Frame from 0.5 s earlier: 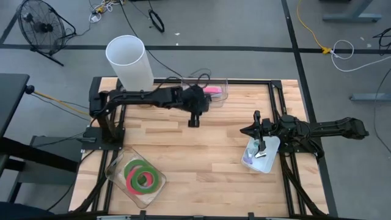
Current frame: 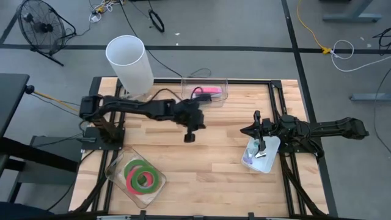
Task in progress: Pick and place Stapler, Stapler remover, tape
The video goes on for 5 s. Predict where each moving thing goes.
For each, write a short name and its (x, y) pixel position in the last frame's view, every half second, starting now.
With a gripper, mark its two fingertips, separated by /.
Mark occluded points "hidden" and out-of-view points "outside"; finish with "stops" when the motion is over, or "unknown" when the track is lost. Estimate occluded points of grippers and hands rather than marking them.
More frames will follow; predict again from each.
robot's left gripper: (206, 127)/(206, 127) (186, 130)/(186, 130) (172, 130)/(172, 130) (163, 133)/(163, 133) (160, 131)/(160, 131) (157, 131)/(157, 131) (154, 128)/(154, 129) stops

